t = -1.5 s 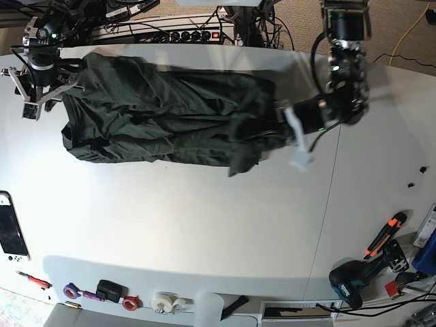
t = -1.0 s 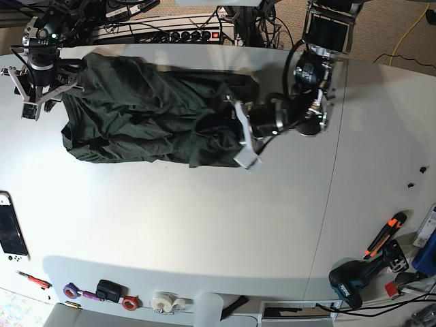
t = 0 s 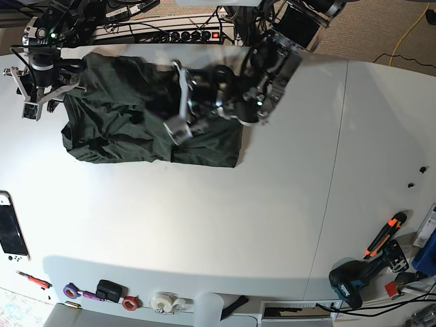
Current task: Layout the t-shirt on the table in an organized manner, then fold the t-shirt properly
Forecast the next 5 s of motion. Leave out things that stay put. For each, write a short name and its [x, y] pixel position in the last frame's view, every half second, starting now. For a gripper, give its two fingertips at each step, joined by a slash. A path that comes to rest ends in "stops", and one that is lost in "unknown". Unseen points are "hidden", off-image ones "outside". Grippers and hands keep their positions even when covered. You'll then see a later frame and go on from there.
robot's left gripper: [149, 107]/[142, 93] [167, 142]/[162, 132] [174, 131]/[173, 130] [132, 148]/[131, 147] [187, 151]/[187, 150] [190, 142]/[189, 141] [182, 140]/[182, 140] [151, 152]/[151, 151] [155, 154]/[154, 153] [198, 131]/[198, 130] [166, 118]/[166, 117]
robot's right gripper: [55, 103]/[42, 100] [55, 103]/[42, 100] [55, 102]/[42, 100] [55, 102]/[42, 99] [55, 102]/[42, 99] [57, 103]/[44, 100] [57, 103]/[44, 100] [57, 103]/[44, 100] [57, 104]/[43, 101] [55, 112]/[41, 109] [55, 111]/[42, 108]

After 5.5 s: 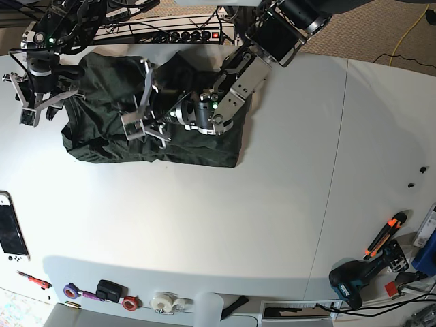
dark green t-shirt: [153, 110] [153, 110] [153, 110] [153, 110] [153, 110] [153, 110] [153, 110] [155, 110] [157, 111] [168, 114] [187, 113]
robot's left gripper: [117, 109]/[116, 104] [123, 124]/[118, 108] [124, 140]/[118, 123] [127, 152]/[117, 132] [131, 156]/[121, 135] [131, 164]/[120, 143] [147, 184]/[133, 166] [148, 185]/[135, 167] [171, 206]/[155, 189] [274, 177]/[259, 166] [304, 163]/[290, 154]
robot's right gripper: [54, 111]/[41, 108] [33, 124]/[11, 120] [28, 129]/[21, 120] [66, 121]/[62, 113] [79, 123]/[75, 115] [80, 122]/[76, 115] [82, 110]/[74, 105] [99, 110]/[90, 106] [95, 105]/[94, 104] [121, 134]/[120, 134] [199, 119]/[198, 120]

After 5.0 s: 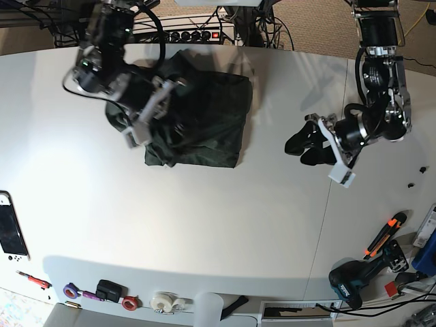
dark green t-shirt: [187, 113] [200, 116] [203, 117] [205, 117] [210, 116] [218, 115] [223, 111] [223, 109] [222, 108] [223, 108] [226, 108]
robot's left gripper: [304, 163]/[290, 154] [303, 151]/[289, 141] [301, 151]/[288, 142] [301, 149]/[287, 140] [301, 149]/[287, 140] [301, 149]/[287, 140] [301, 149]/[287, 140] [271, 147]/[269, 145] [195, 113]/[194, 112] [199, 86]/[199, 85] [244, 85]/[244, 84]
robot's right gripper: [199, 119]/[198, 120] [236, 132]/[234, 133] [251, 130]/[231, 143] [176, 140]/[158, 141] [186, 131]/[185, 131] [234, 83]/[233, 84] [272, 58]/[262, 71] [191, 149]/[190, 149] [185, 130]/[185, 130] [182, 128]/[182, 128] [188, 137]/[188, 137]

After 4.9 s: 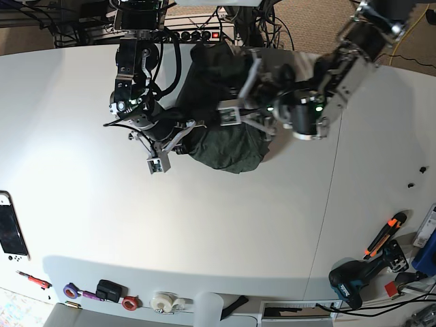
dark green t-shirt: [226, 108] [228, 108] [229, 108] [229, 108] [243, 117] [179, 114] [115, 110] [64, 107] stops
robot's left gripper: [232, 89]/[231, 89] [277, 76]/[277, 75] [283, 135]/[283, 134] [299, 167]/[299, 167] [301, 168]/[300, 168] [300, 169]/[299, 169] [291, 169]/[291, 168] [287, 172]/[287, 171] [215, 169]/[215, 168] [144, 115]/[144, 114] [152, 114]/[151, 114]
robot's right gripper: [188, 137]/[188, 138] [188, 138]/[188, 138] [182, 161]/[182, 161] [235, 111]/[234, 112] [225, 117]/[224, 117] [87, 120]/[86, 120] [52, 101]/[52, 101] [40, 114]/[39, 114] [24, 97]/[24, 97] [42, 82]/[42, 82] [91, 62]/[90, 62]

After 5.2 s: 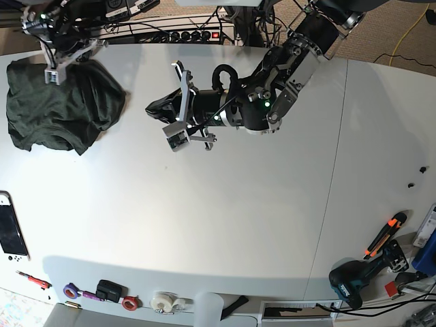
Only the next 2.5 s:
robot's left gripper: [152, 115]/[152, 114] [188, 136]/[188, 135] [363, 115]/[363, 115] [383, 20]/[382, 20] [325, 8]/[324, 8] [296, 27]/[295, 27]
robot's right gripper: [90, 52]/[90, 52] [79, 97]/[78, 97] [90, 48]/[89, 48] outside outside [180, 25]/[180, 24]

